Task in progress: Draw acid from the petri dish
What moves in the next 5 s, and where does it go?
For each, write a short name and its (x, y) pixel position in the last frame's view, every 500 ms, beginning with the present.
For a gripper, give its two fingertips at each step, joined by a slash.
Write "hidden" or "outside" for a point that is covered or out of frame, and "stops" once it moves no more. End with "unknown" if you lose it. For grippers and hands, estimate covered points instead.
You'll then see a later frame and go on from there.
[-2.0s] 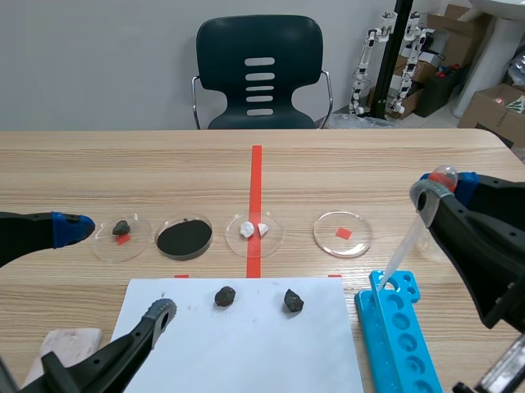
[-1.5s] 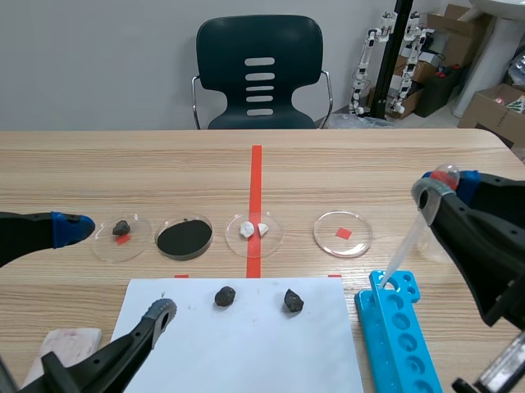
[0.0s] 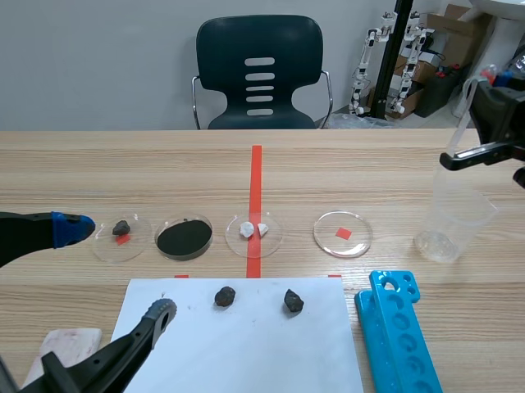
clear plastic dropper with red band: (466, 118) (431, 136) (395, 153) (375, 165) (376, 168) (375, 171) (368, 177) (363, 187) (360, 197) stops
robot's right gripper: (472, 95)/(474, 94) (432, 105)/(434, 104) (386, 130)/(388, 130) (369, 145)/(370, 145) (376, 156)/(377, 156) (376, 152)/(377, 151) (366, 160)/(368, 160) (360, 167)/(361, 167) (361, 181)/(362, 180) stops

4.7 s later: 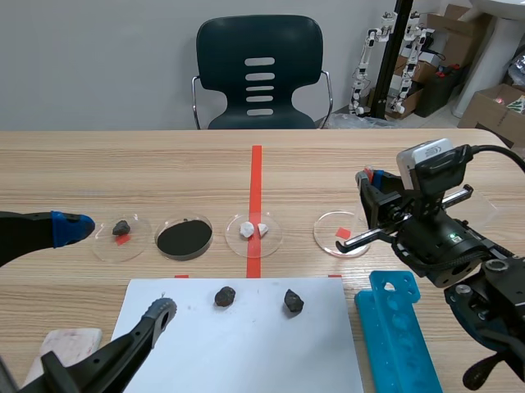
clear plastic dropper with red band: (361, 198) (361, 198) (361, 198) (361, 198) (361, 198) (362, 188) (363, 166) (365, 144) (364, 132) (359, 138) (354, 144)
robot's right gripper: (361, 181)/(362, 180) (361, 181)/(363, 180) (360, 181)/(363, 180) (359, 181)/(364, 179) (359, 181)/(365, 178) (359, 181)/(365, 178) (360, 168)/(366, 165) (372, 133)/(379, 130) (360, 106)/(369, 103) (352, 116)/(361, 112) (350, 120)/(360, 116)

